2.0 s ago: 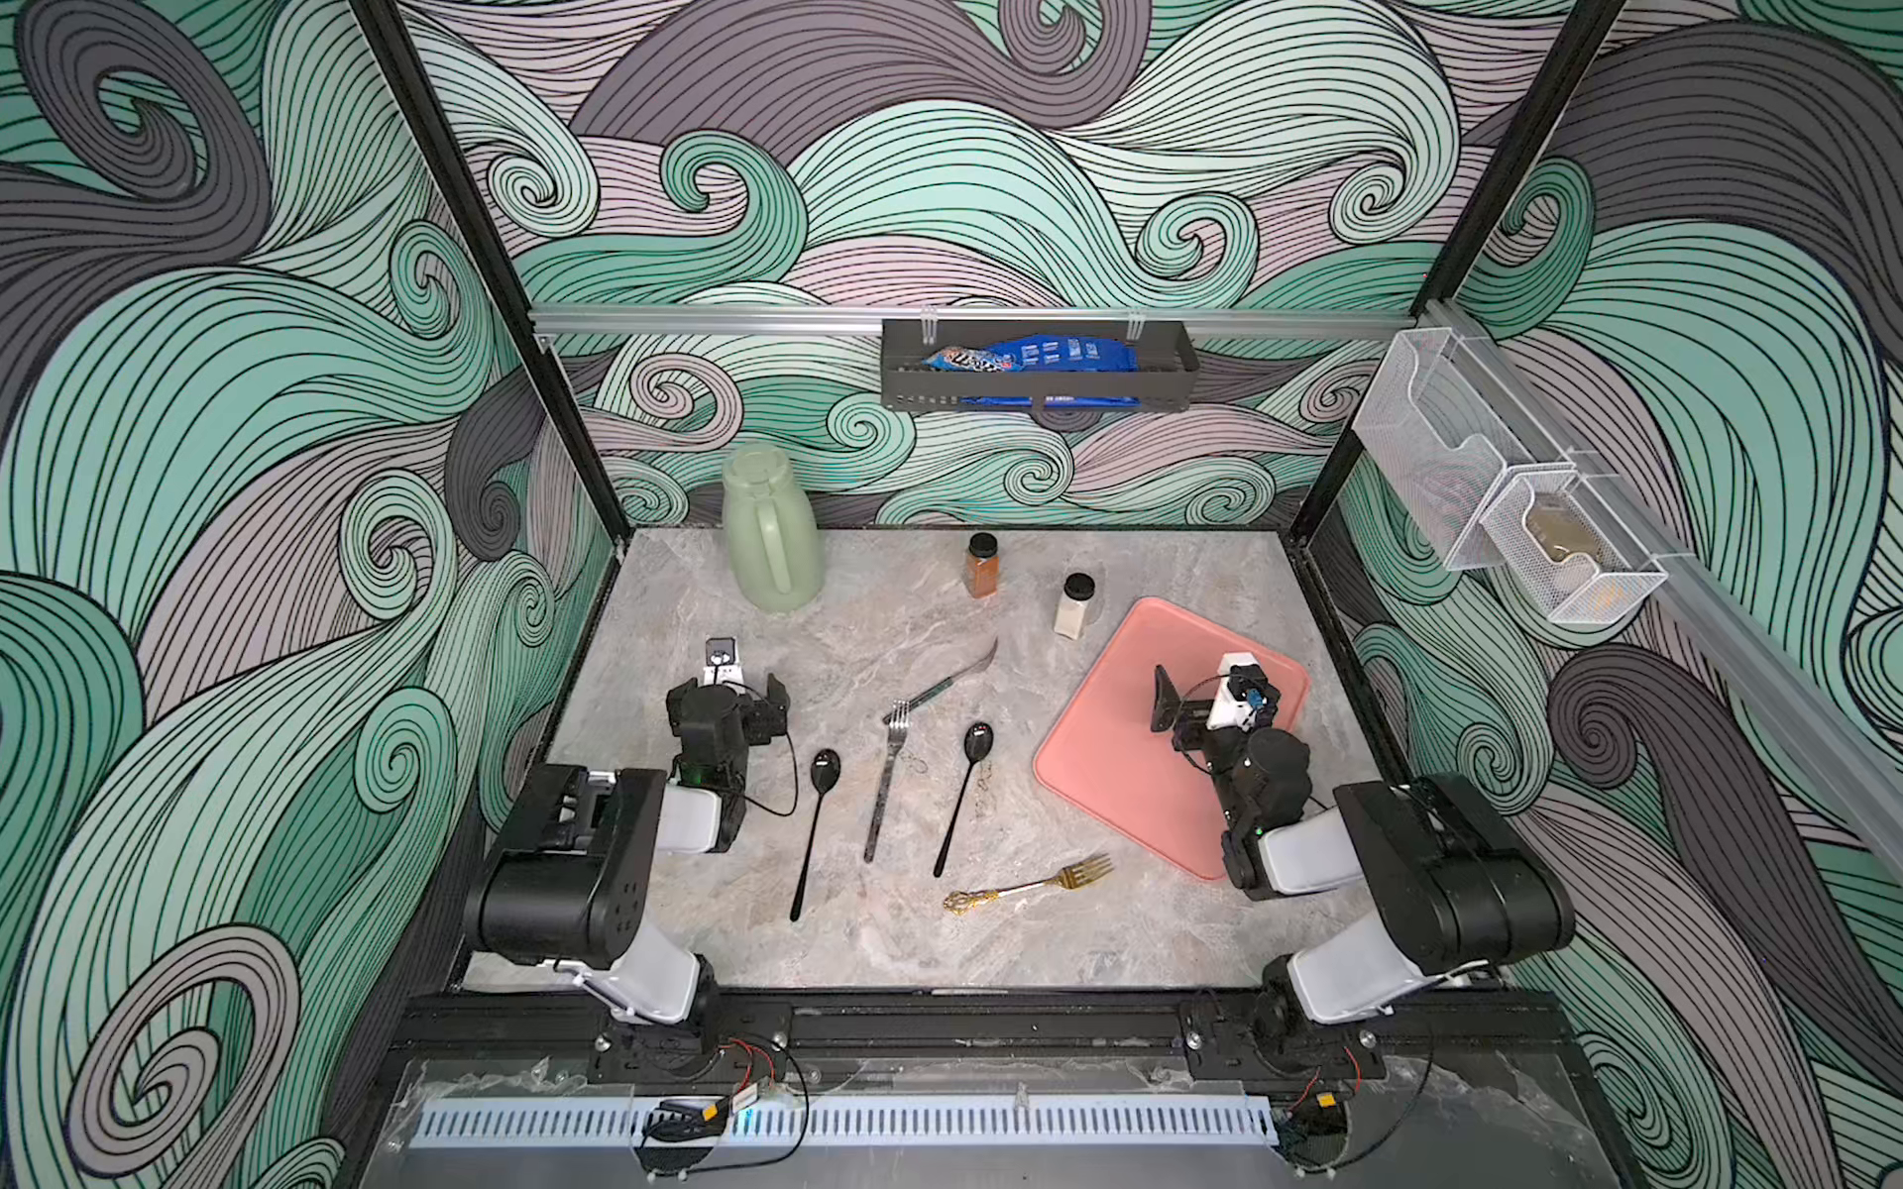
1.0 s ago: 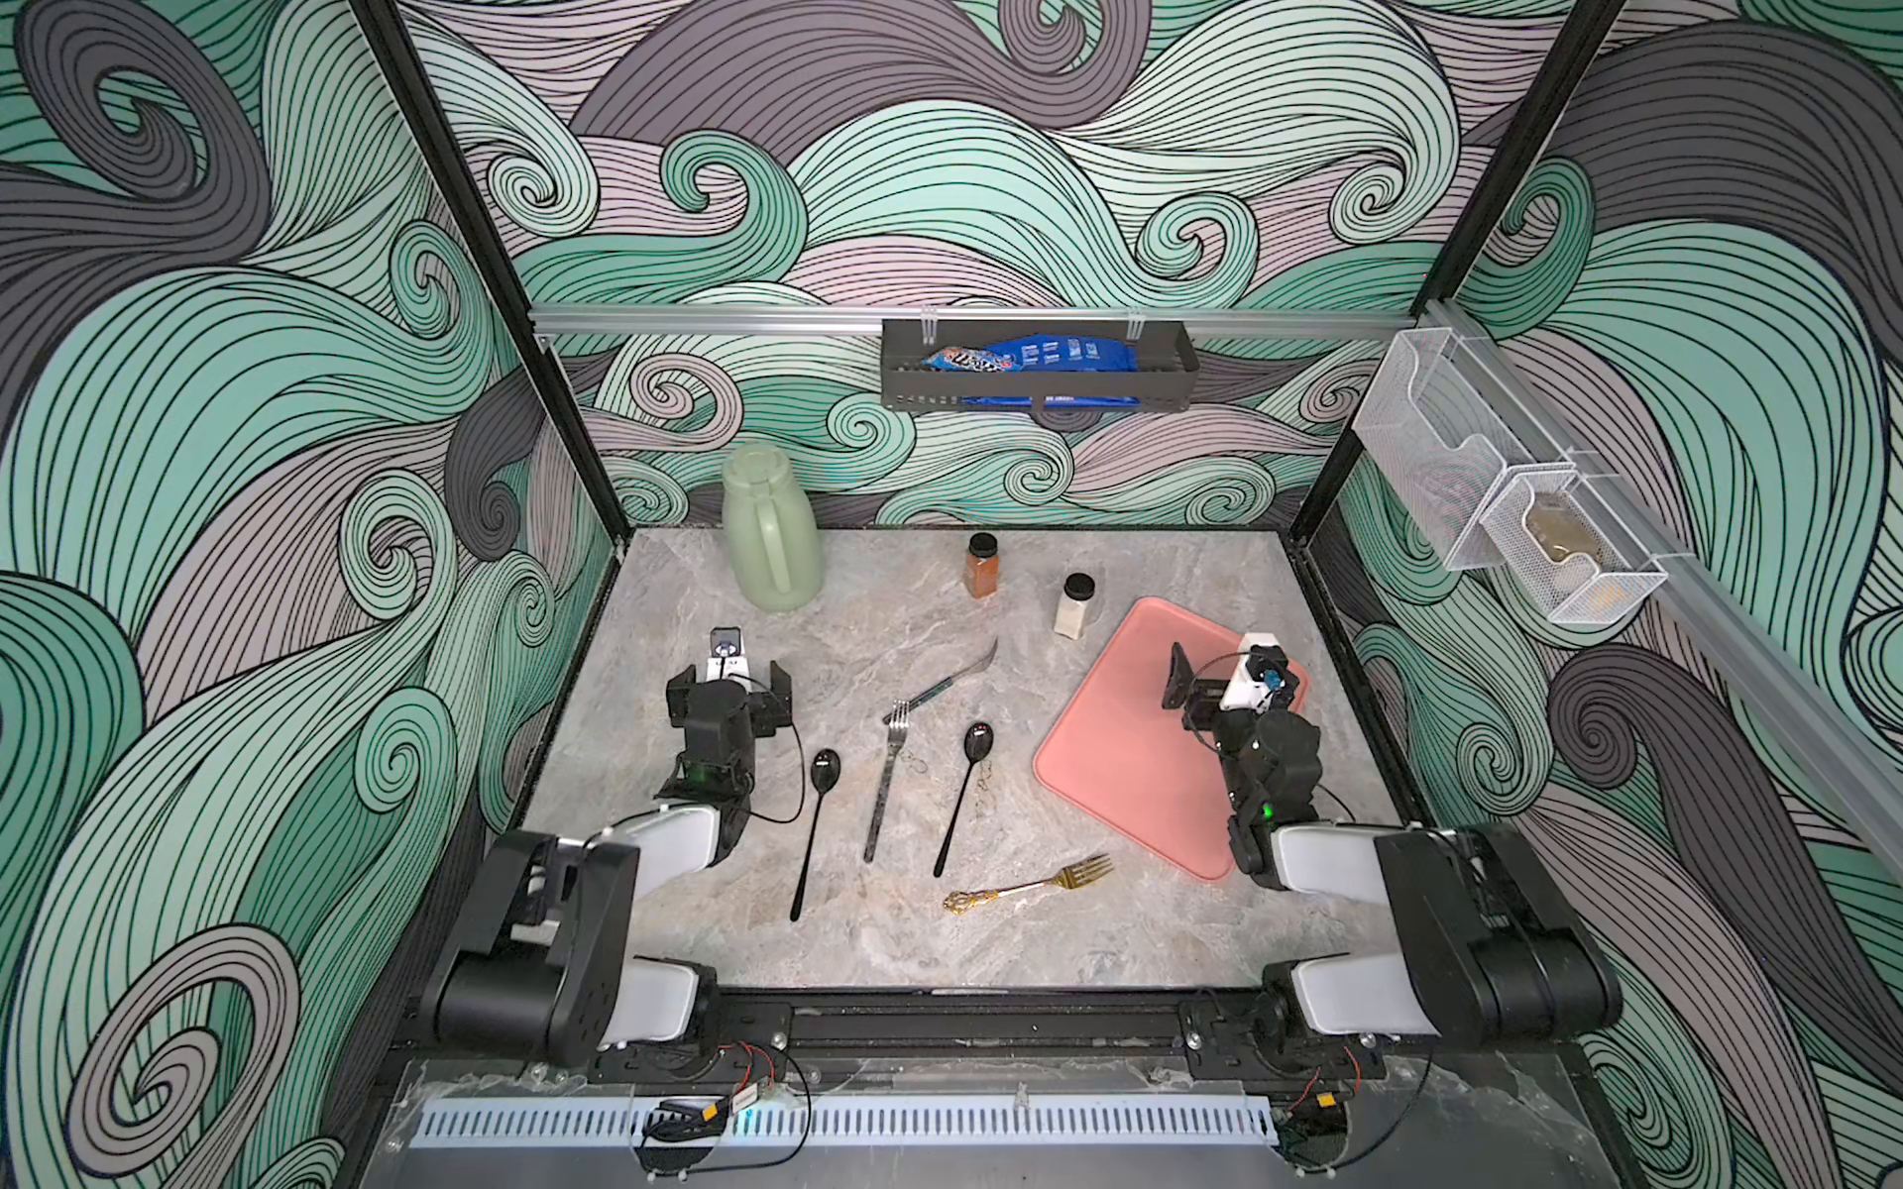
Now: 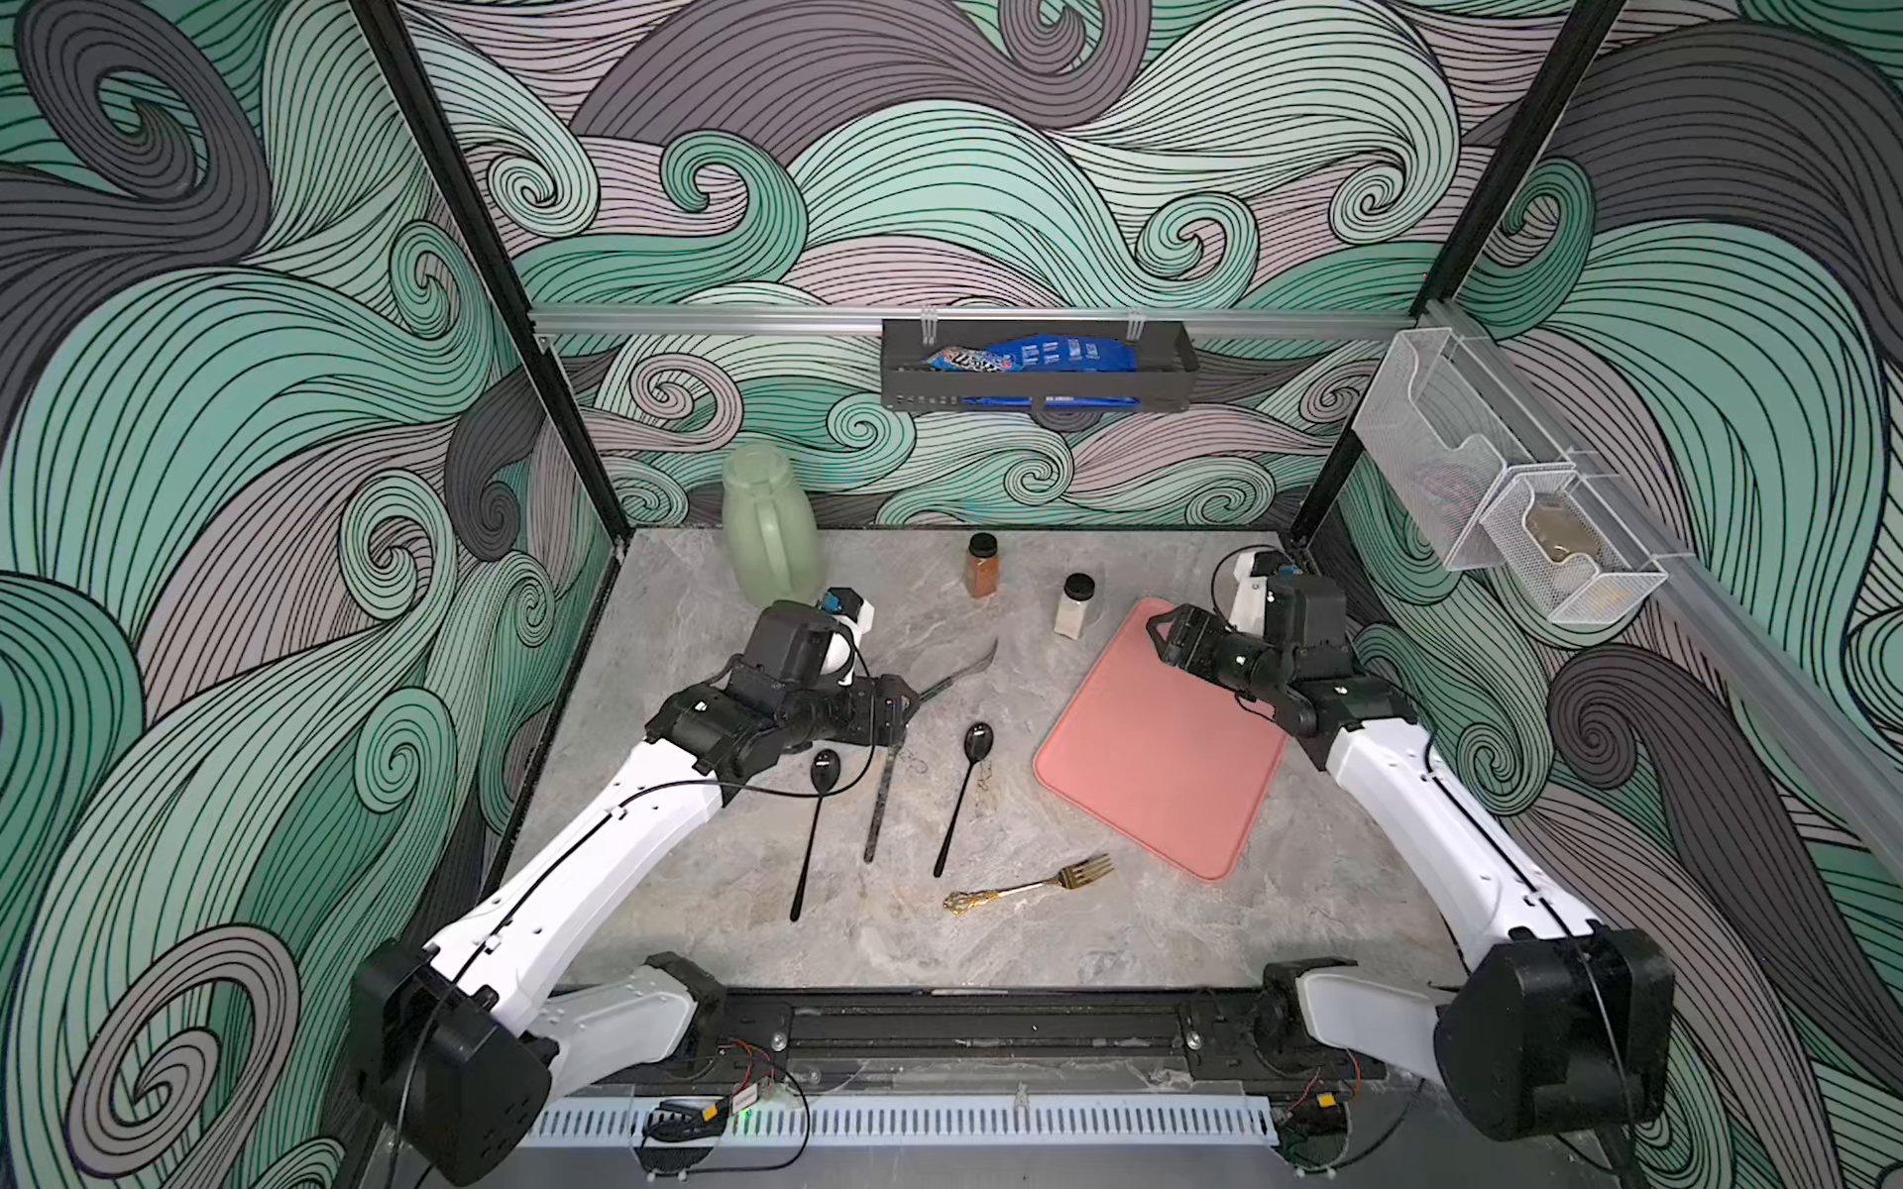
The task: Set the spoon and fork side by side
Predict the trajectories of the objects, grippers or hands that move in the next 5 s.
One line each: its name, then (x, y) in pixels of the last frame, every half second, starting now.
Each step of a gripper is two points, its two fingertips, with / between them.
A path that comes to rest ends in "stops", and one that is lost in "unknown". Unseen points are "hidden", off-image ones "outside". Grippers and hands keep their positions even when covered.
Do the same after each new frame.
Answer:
pink tray: (1171, 734) (1171, 734) (1171, 734) (1171, 734) (1171, 734) (1171, 734) (1171, 734) (1154, 727) (1136, 720) (1118, 713) (1103, 711)
left gripper: (889, 731)/(907, 687) (894, 768)/(907, 729) (900, 780)/(910, 743) (898, 782)/(909, 743) (892, 782)/(903, 743) (896, 794)/(908, 757) (907, 814)/(919, 779) (904, 819)/(916, 784) stops
right gripper: (1151, 624)/(1186, 615) (1099, 629)/(1114, 603) (1058, 608)/(1071, 579) (1050, 606)/(1065, 577) (1058, 602)/(1073, 577) (1058, 649)/(1073, 623) (1053, 731)/(1067, 702) (1020, 729)/(1033, 700) (987, 727)/(998, 698) (955, 725)/(963, 696) (967, 734)/(976, 702)

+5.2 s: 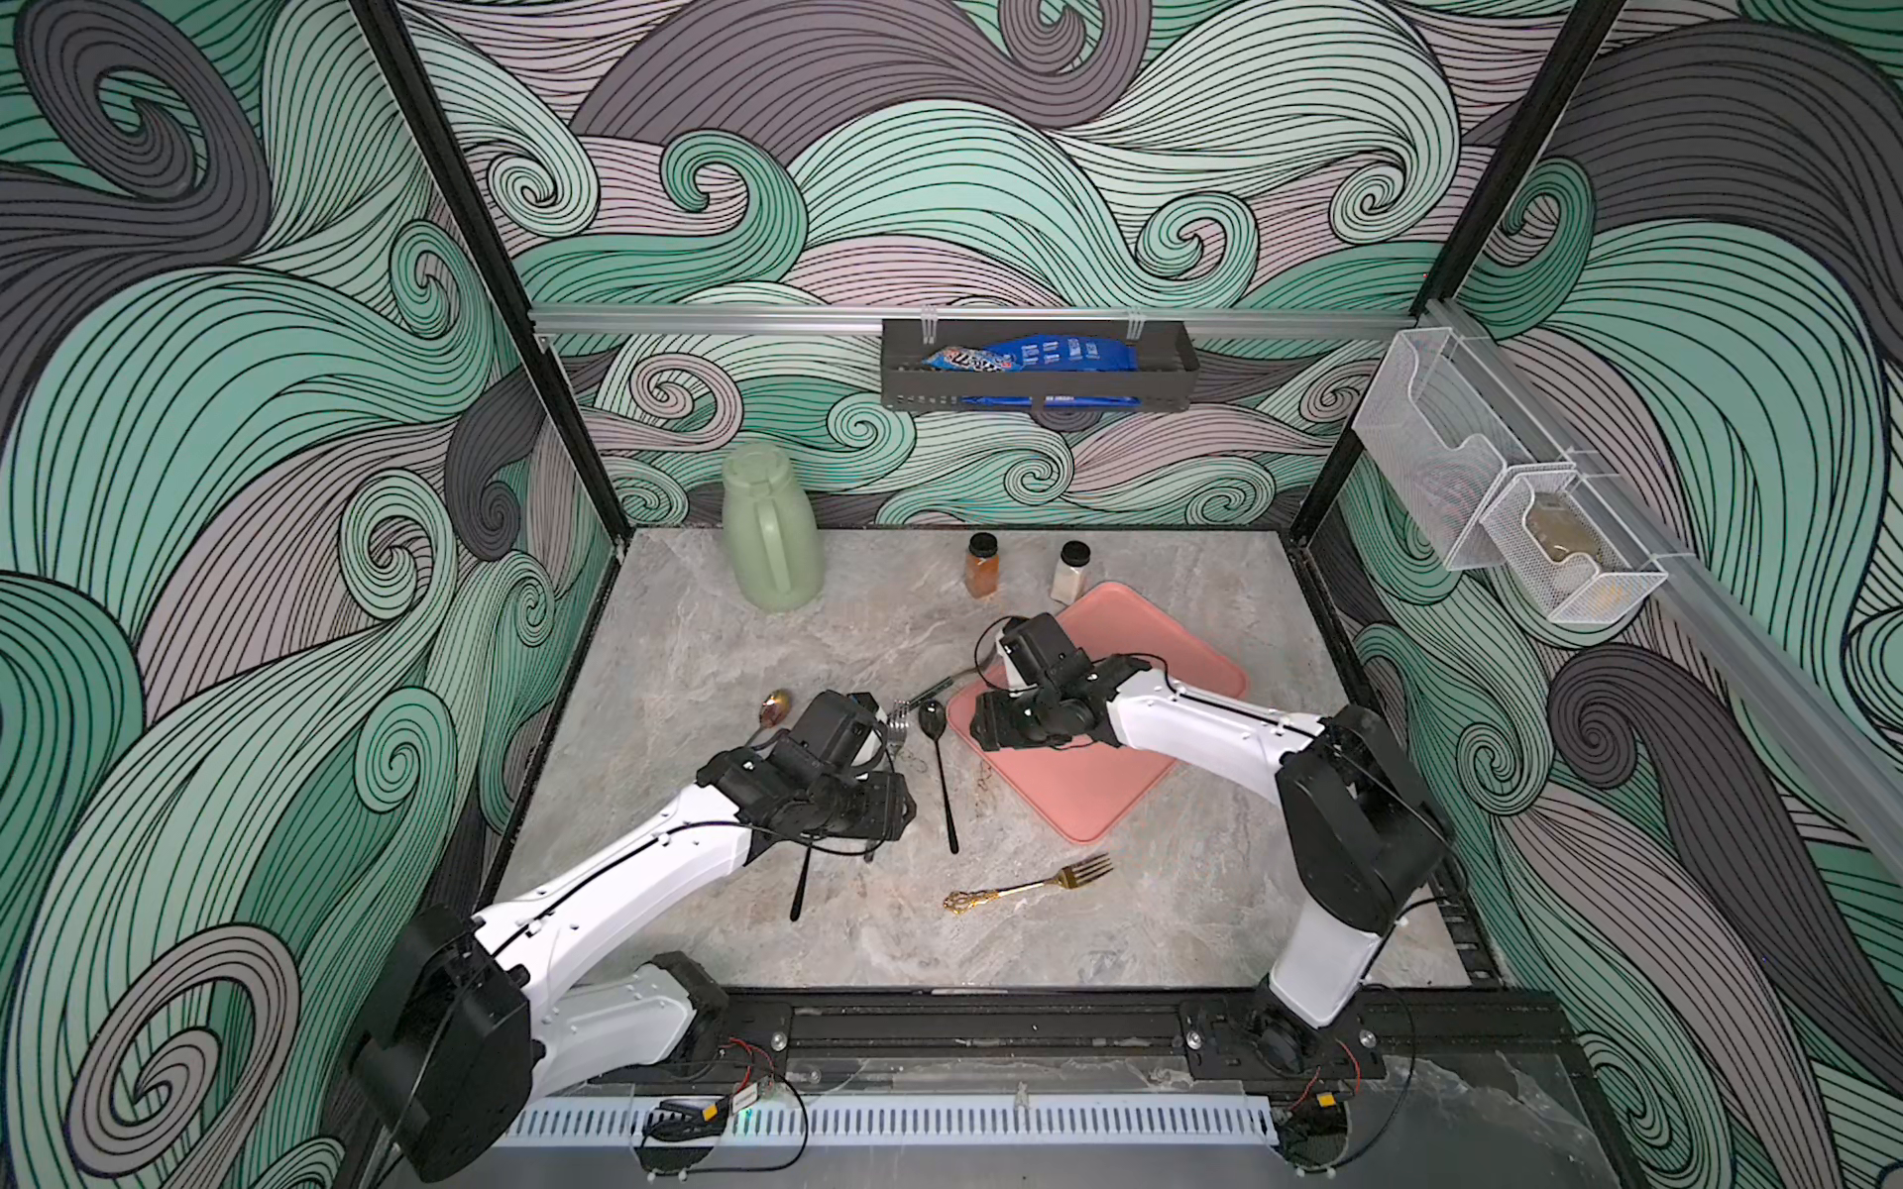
pink tray: (1097, 710) (1097, 710) (1071, 728) (1045, 745) (1022, 751) stops
gold fork: (1032, 883) (1032, 883) (1032, 883) (1032, 883) (1032, 883) (1032, 883) (1032, 883) (1032, 883) (1031, 883) (1025, 877) (990, 821)
black spoon: (940, 770) (940, 770) hidden hidden hidden (859, 761) stops
silver knife: (943, 684) (943, 684) (932, 669) (922, 654) (913, 644) stops
left gripper: (898, 829)/(910, 794) (898, 829)/(910, 794) (891, 832)/(903, 796) (884, 834)/(896, 798) (858, 823)/(872, 789) (820, 823)/(843, 795) (876, 871)/(905, 845) (1004, 911)/(1027, 876) (1025, 904)/(1032, 872) (1028, 886)/(1026, 870) (993, 830)/(989, 820)
right gripper: (972, 737)/(981, 704) (1035, 817)/(1035, 785) (975, 801)/(975, 770) (916, 785)/(916, 755) (871, 779)/(871, 748) (904, 748)/(909, 716) (1039, 703)/(1054, 678) (1166, 726)/(1188, 708) stops

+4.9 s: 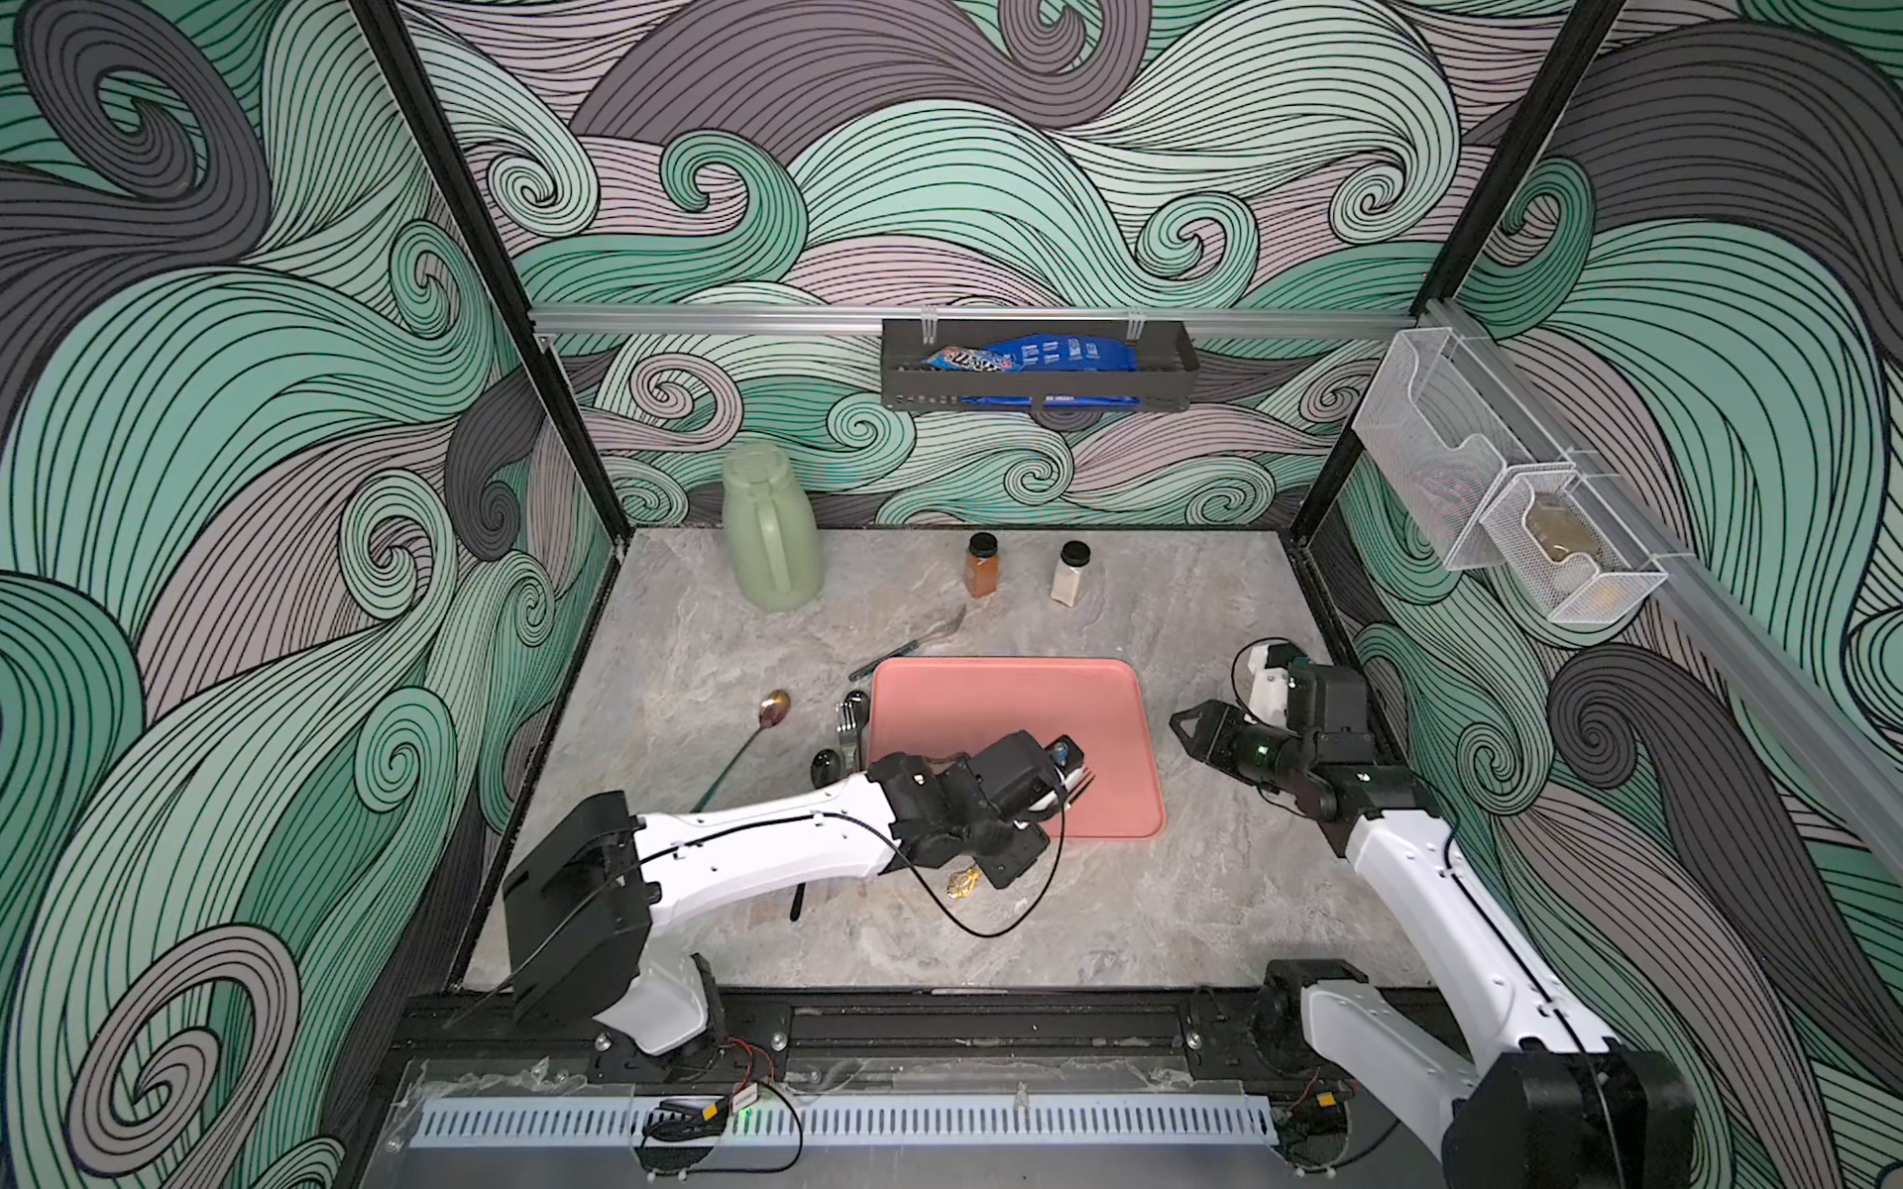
gold fork: (1008, 844) (916, 728) (903, 740) stops
left gripper: (1014, 853)/(1005, 841) (910, 737)/(925, 737) (896, 746)/(912, 746) (889, 750)/(910, 750) (855, 759)/(884, 757) (784, 777)/(820, 771) (716, 813)/(755, 803) (679, 836)/(720, 822) stops
right gripper: (1171, 725)/(1195, 710) (1163, 725)/(1186, 710) (1150, 725)/(1174, 710) (1142, 725)/(1166, 710) (1096, 735)/(1118, 717) (991, 760)/(1008, 734) (861, 811)/(871, 778) (790, 849)/(816, 829) (773, 858)/(812, 851) stops

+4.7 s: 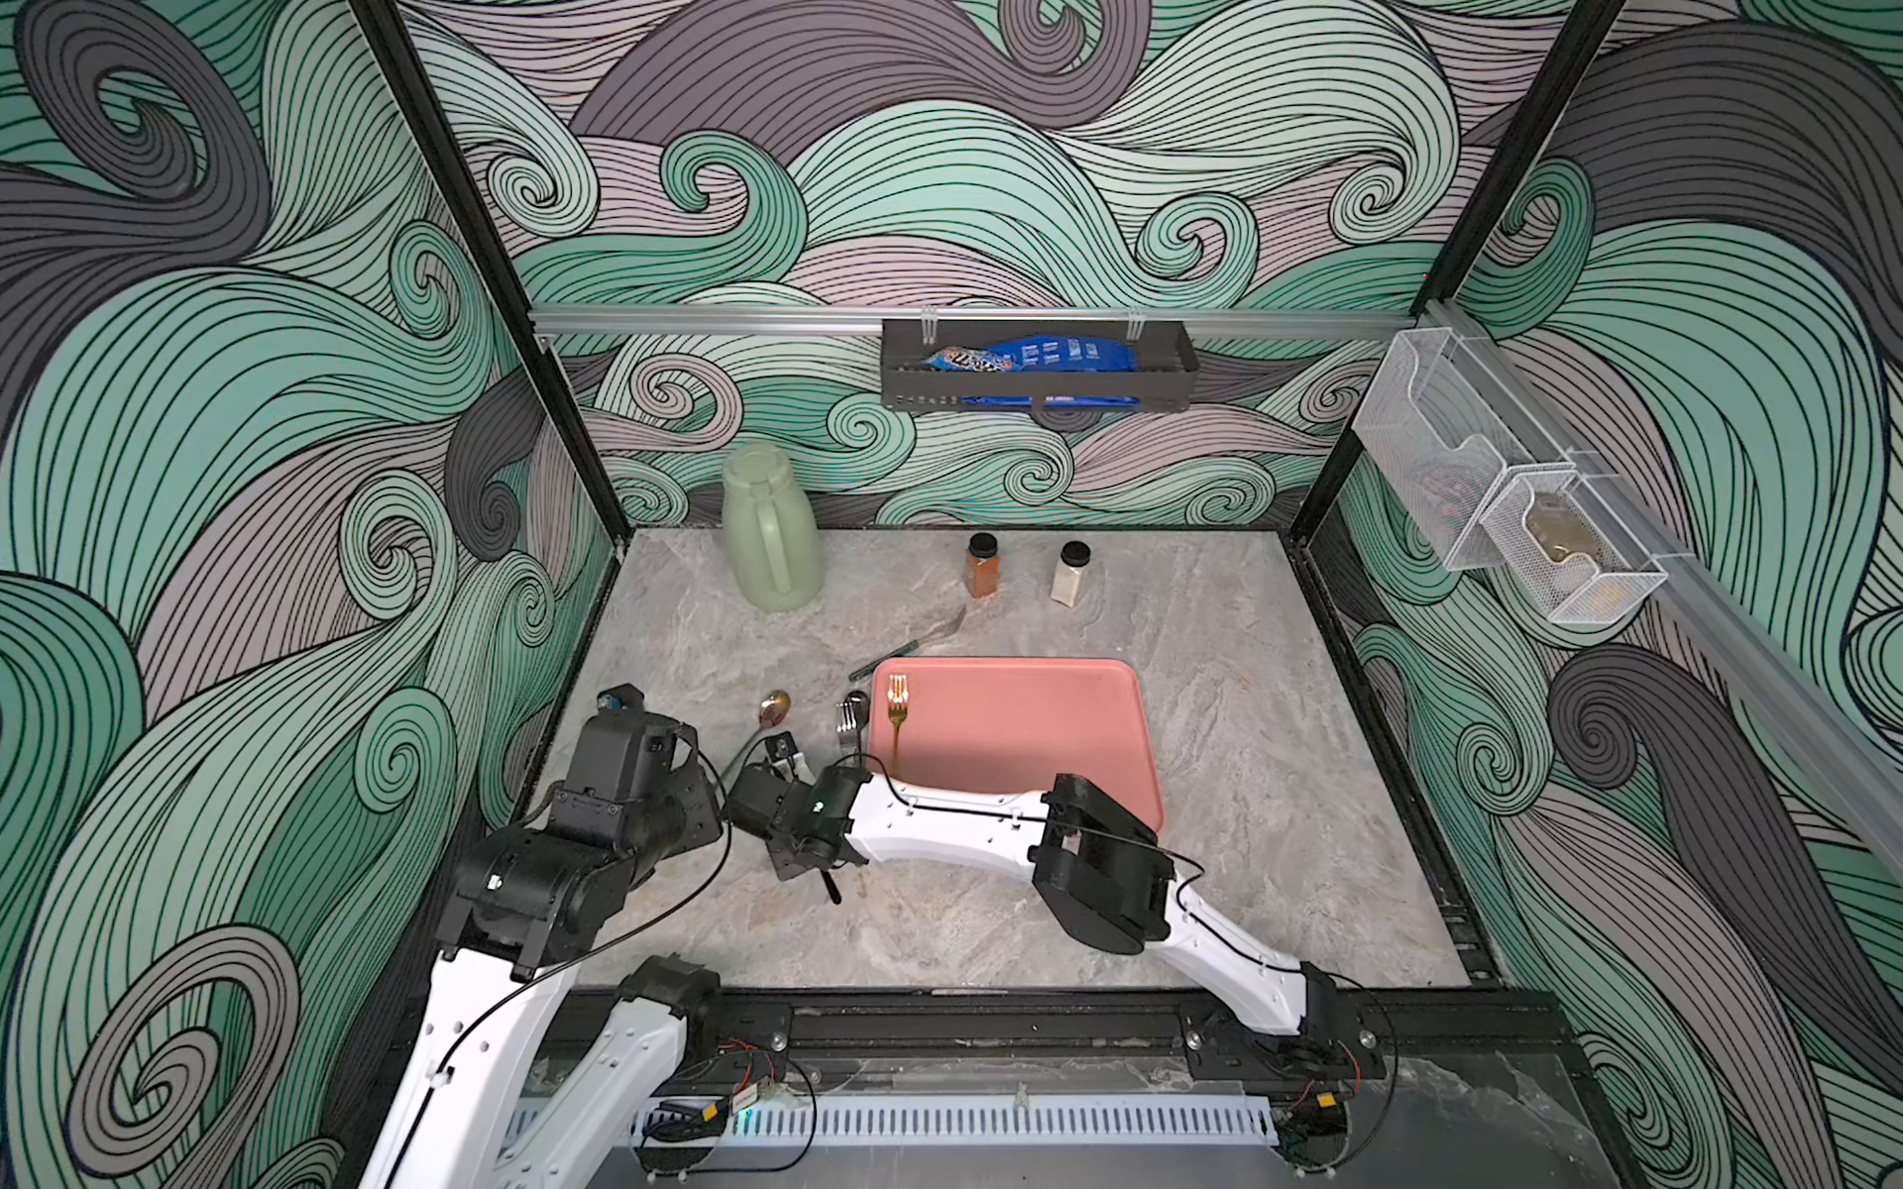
black spoon: (806, 826) (809, 826) (824, 800) (824, 800) (817, 806) (814, 805) (823, 776) (833, 746) (906, 704) (937, 707) (925, 741)
right gripper: (782, 868)/(821, 856) (785, 868)/(824, 856) (803, 823)/(836, 811) (910, 737)/(945, 731) (847, 795)/(881, 789) (799, 834)/(831, 828) (811, 800)/(838, 794) (823, 766)/(846, 760) (897, 720)/(918, 716) (931, 729)/(951, 726) (916, 758)/(942, 757)

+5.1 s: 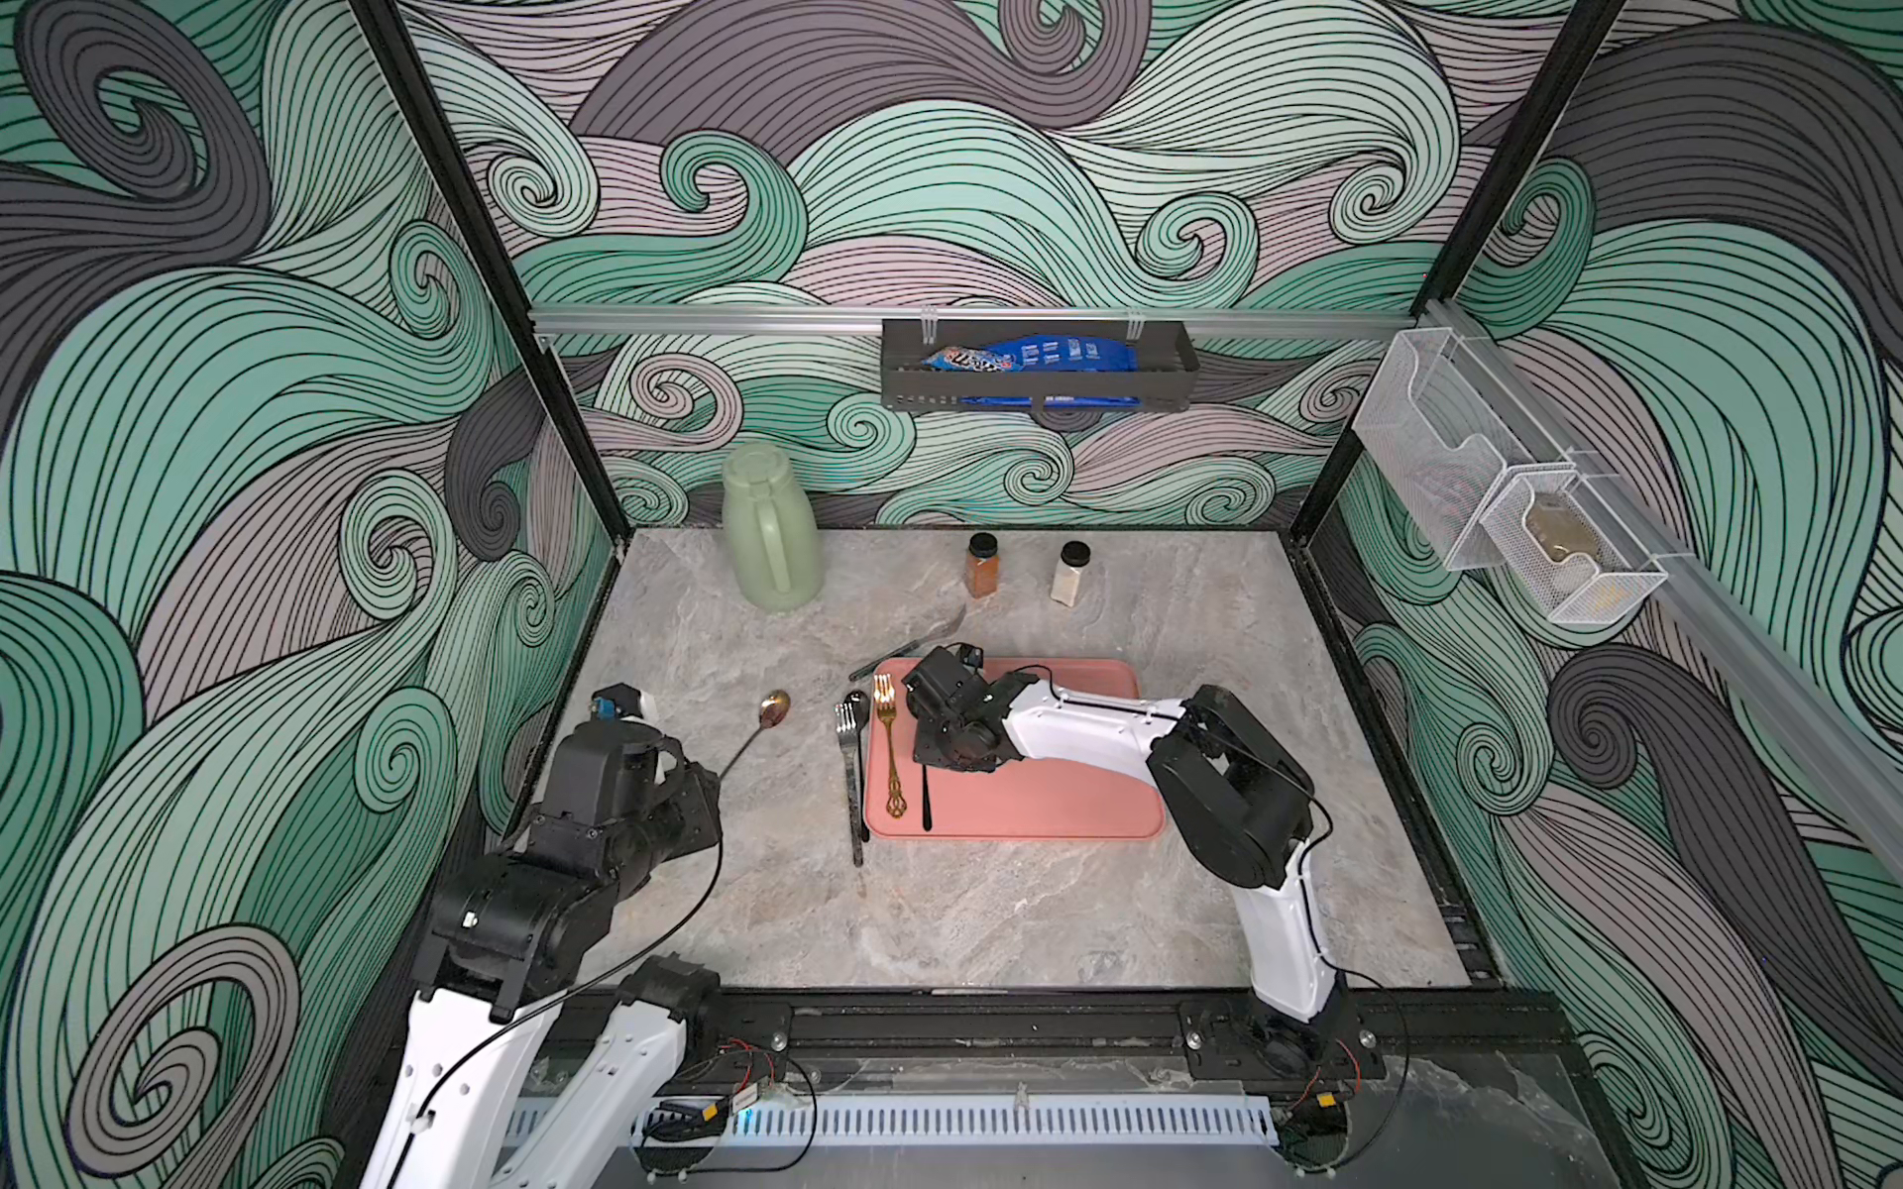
silver fork: (853, 785) (853, 785) (853, 785) (853, 785) (853, 785) (853, 785) (847, 791) (842, 796) (865, 744) (957, 731) (977, 737)
left gripper: (672, 847)/(714, 832) (720, 810)/(759, 798) (767, 773)/(805, 764) (808, 743)/(844, 737) (820, 743)/(854, 739) (833, 743)/(865, 740) (830, 788)/(859, 782) (832, 800)/(852, 797) (856, 748)/(874, 747) (948, 734)/(966, 734) (967, 741)/(988, 741)
right gripper: (913, 764)/(940, 764) (954, 749)/(975, 738) (996, 734)/(1010, 713) (1029, 723)/(1038, 693) (1032, 724)/(1041, 694) (1035, 725)/(1044, 696) (1035, 725)/(1044, 696) (1035, 728)/(1046, 698) (1056, 719)/(1070, 691) (1095, 721)/(1110, 697) (1104, 726)/(1119, 701)

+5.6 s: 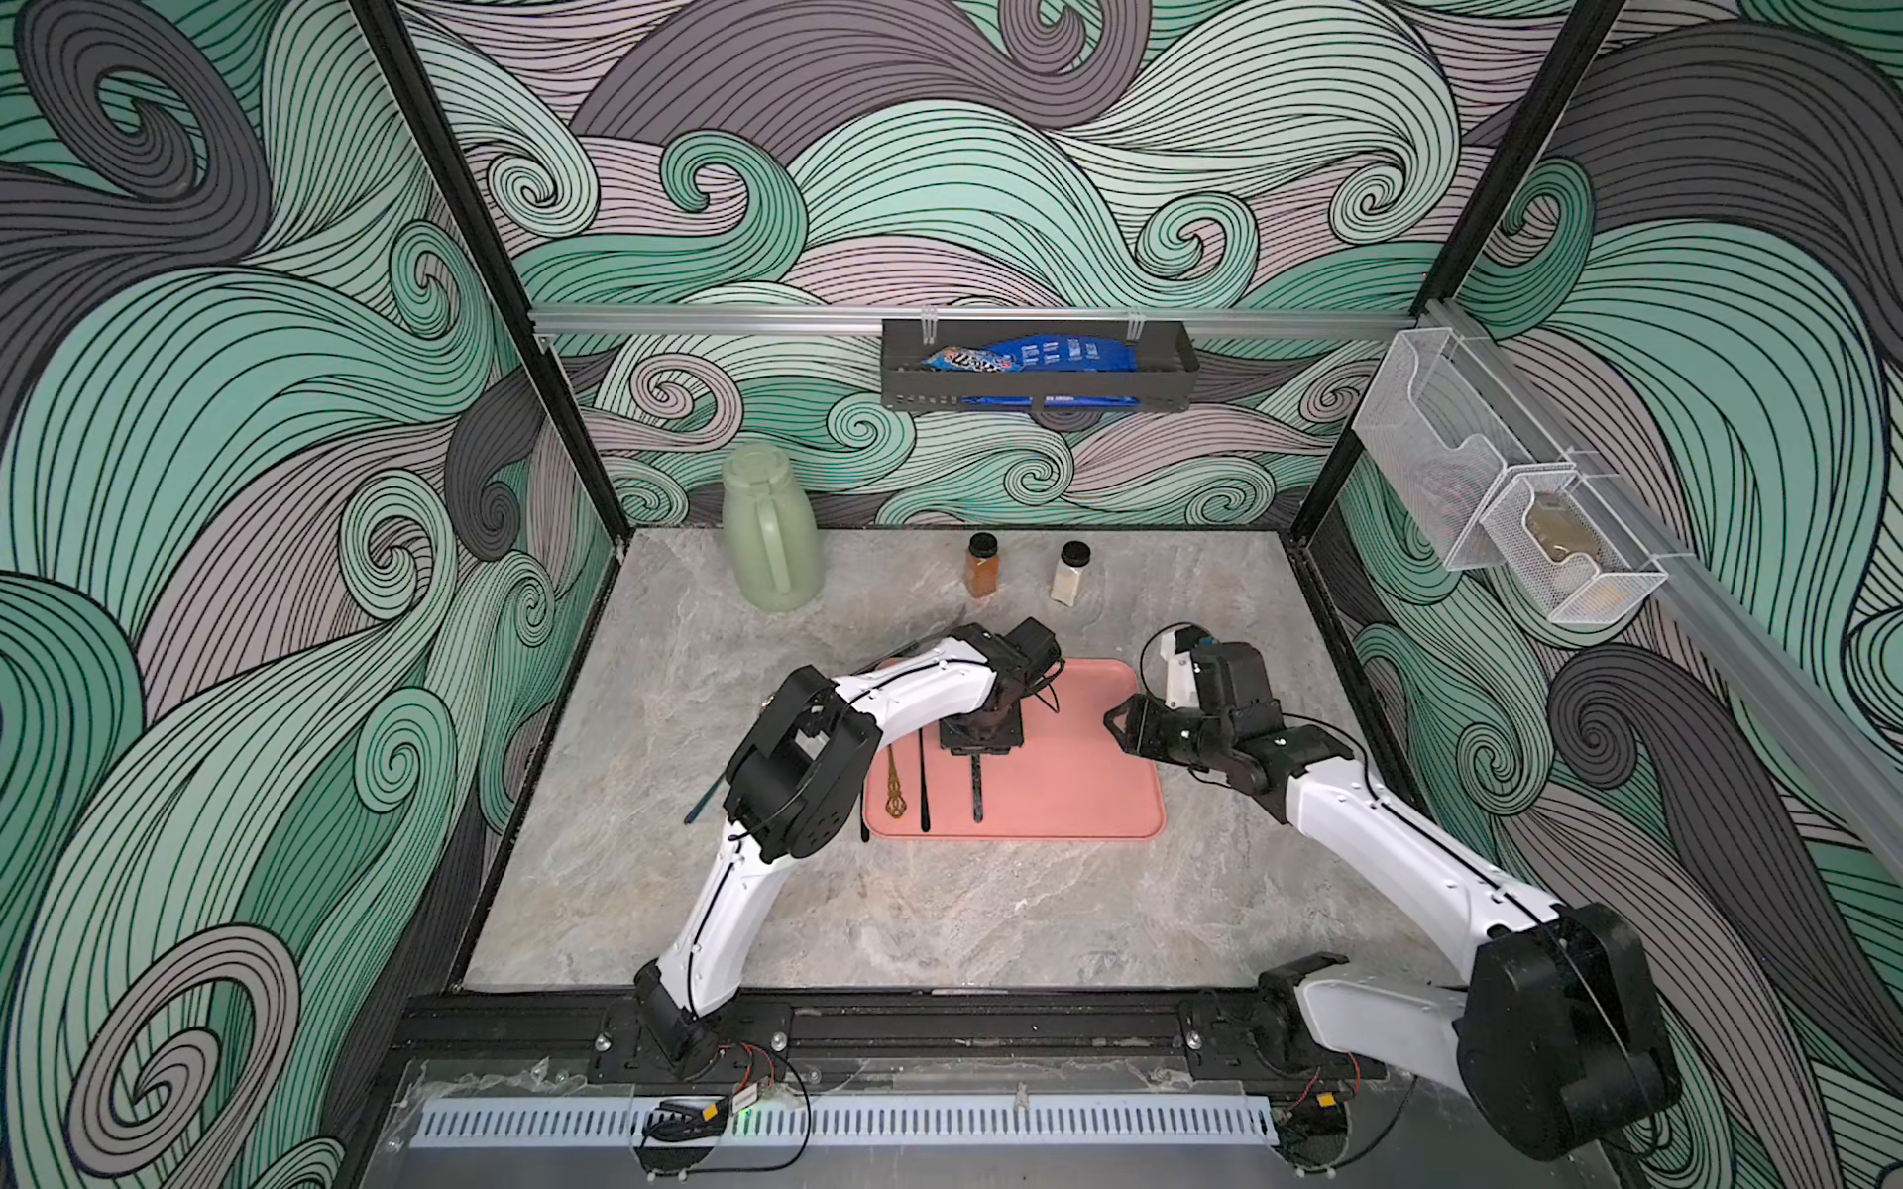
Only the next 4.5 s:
copper spoon with blue handle: (740, 752) (740, 752) (740, 752) (737, 754) (744, 758) (769, 764) (791, 772) (803, 782) (907, 764) (1011, 746)
left gripper: (963, 752)/(990, 752) (864, 752)/(897, 750) (765, 752)/(804, 747) (722, 755)/(764, 749) (730, 762)/(768, 756) (756, 771)/(786, 767) (779, 781)/(802, 778) (794, 791)/(815, 788) (898, 771)/(917, 770) (1002, 752)/(1020, 752)

